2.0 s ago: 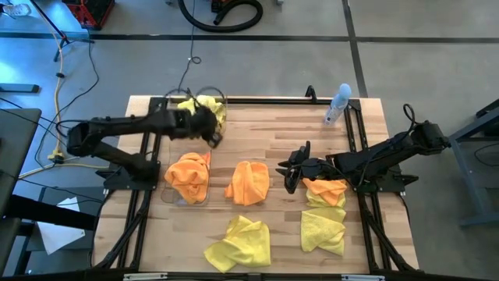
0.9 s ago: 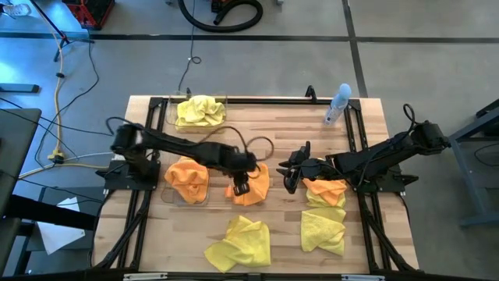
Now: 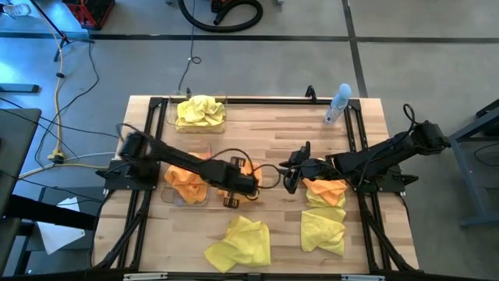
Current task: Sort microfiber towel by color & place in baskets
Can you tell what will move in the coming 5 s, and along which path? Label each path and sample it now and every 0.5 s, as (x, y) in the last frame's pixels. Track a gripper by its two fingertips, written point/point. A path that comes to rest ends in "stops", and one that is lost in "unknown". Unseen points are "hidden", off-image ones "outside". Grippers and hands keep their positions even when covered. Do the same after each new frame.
light orange microfiber towel: (246, 182) (221, 172) (195, 161) (189, 162) (188, 166) (188, 169) stops
robot's left gripper: (241, 182)/(241, 183) (210, 163)/(210, 163) (178, 146)/(178, 146) (156, 133)/(156, 133) (162, 149)/(162, 149) (182, 167)/(182, 167) (199, 173)/(199, 173) (201, 171)/(201, 171) (201, 167)/(202, 172) (200, 161)/(201, 167) (192, 154)/(193, 161)

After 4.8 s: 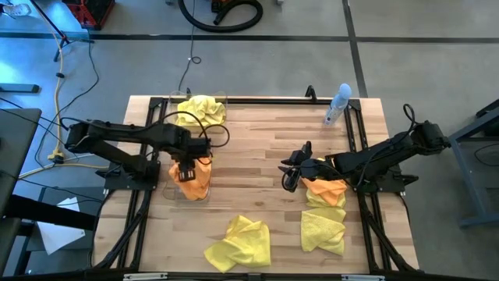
light orange microfiber towel: (192, 169) (192, 169) (192, 169) (192, 169) (192, 169) (188, 169) (181, 169) stops
orange microfiber towel: (190, 176) (190, 176) (190, 176) (190, 176) (190, 176) (186, 175) (179, 175) stops
clear plastic basket: (188, 170) (188, 170) (188, 170) (188, 170) (188, 170) (184, 170) (177, 169) stops
robot's left gripper: (190, 157)/(191, 163) (194, 162)/(194, 168) (195, 158)/(195, 164) (203, 152)/(204, 159) (191, 163)/(192, 169) (188, 165)/(189, 171) (173, 167)/(174, 173) (187, 169)/(188, 175) (186, 167)/(187, 174) (178, 160)/(179, 167) (185, 155)/(187, 162)

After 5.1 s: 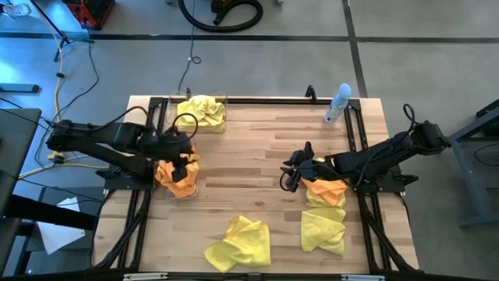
yellow microfiber towel: (323, 230) (323, 230) (323, 230) (323, 230) (323, 230) (323, 230) (321, 230) (298, 211) (282, 168) (274, 152) (267, 145)
robot's left gripper: (194, 153)/(195, 160) (232, 176)/(231, 183) (237, 176)/(237, 183) (237, 177)/(236, 184) (235, 177)/(234, 184) (235, 177)/(234, 184) (235, 176)/(234, 183) (236, 175)/(236, 182) (249, 166)/(248, 173) (253, 148)/(254, 154) (261, 145)/(261, 150)
robot's right gripper: (281, 168)/(283, 164) (281, 169)/(284, 164) (308, 160)/(312, 156) (318, 182)/(323, 179) (325, 192)/(330, 188) (323, 219)/(328, 217) (320, 233)/(324, 231) (303, 215)/(303, 215) (290, 166)/(290, 166) (274, 141)/(274, 141) (271, 141)/(271, 141)

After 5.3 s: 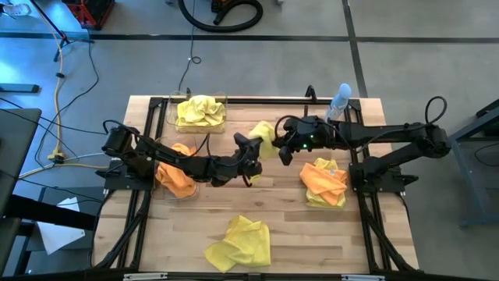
yellow microfiber towel: (264, 140) (266, 140) (249, 135) (232, 127) (214, 118) (196, 110) (193, 110) stops
robot's left gripper: (264, 139)/(265, 144) (264, 140)/(264, 140) (244, 129)/(244, 129) (194, 92)/(194, 92) (176, 90)/(176, 90) (177, 109)/(177, 109) (182, 115)/(182, 115) (181, 120)/(181, 120) (182, 111)/(183, 116) (178, 106)/(181, 114) (191, 125)/(196, 131)
robot's right gripper: (272, 143)/(272, 143) (274, 141)/(275, 140) (280, 155)/(285, 148) (283, 170)/(288, 165) (280, 169)/(285, 163) stops

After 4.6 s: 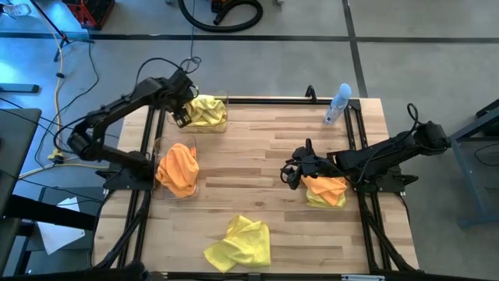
orange microfiber towel: (324, 183) (324, 183) (324, 183) (324, 183) (324, 183) (324, 183) (311, 170) (298, 157) (282, 153) (265, 156) (248, 159)
robot's left gripper: (178, 106)/(182, 113) (193, 129)/(198, 135) (207, 145)/(211, 153) (231, 160)/(233, 169) (228, 165)/(230, 173) (225, 160)/(226, 168) (222, 160)/(224, 168) (233, 158)/(234, 167) (245, 153)/(246, 163) (248, 157)/(248, 167) (250, 159)/(250, 164)
robot's right gripper: (281, 169)/(286, 162) (281, 166)/(286, 159) (281, 166)/(286, 159) (281, 166)/(286, 159) (306, 166)/(311, 162) (317, 183)/(322, 180) (320, 187)/(323, 185) (319, 168)/(320, 168) (277, 156)/(277, 156) (251, 161)/(251, 161) (248, 165)/(248, 165)

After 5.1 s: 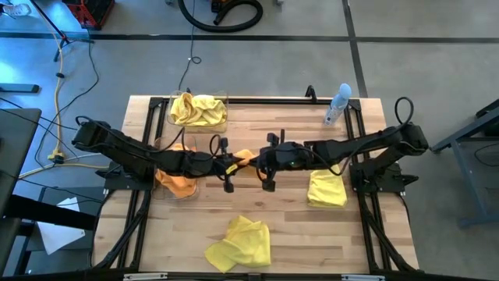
light orange microfiber towel: (178, 168) (178, 168) (178, 169) (180, 173) (183, 177) (183, 179) (184, 179) (185, 179) stops
orange microfiber towel: (177, 174) (177, 174) (177, 174) (180, 176) (183, 181) (182, 183) (183, 183) (185, 184) stops
clear plastic basket: (176, 168) (176, 168) (176, 168) (179, 169) (181, 173) (180, 175) (181, 175) stops
orange microfiber towel: (244, 160) (225, 162) (186, 162) (183, 164) (186, 168) (185, 170) (185, 170) (187, 171) stops
robot's left gripper: (250, 161)/(250, 162) (222, 156)/(222, 156) (178, 155)/(178, 155) (186, 169)/(186, 169) (188, 174)/(189, 174) (189, 173)/(189, 174) (190, 169)/(194, 173) (188, 166)/(194, 171) (185, 153)/(192, 157) (182, 168)/(189, 173) (182, 169)/(190, 173)
robot's right gripper: (249, 163)/(249, 163) (261, 161)/(263, 155) (266, 163)/(269, 158) stops

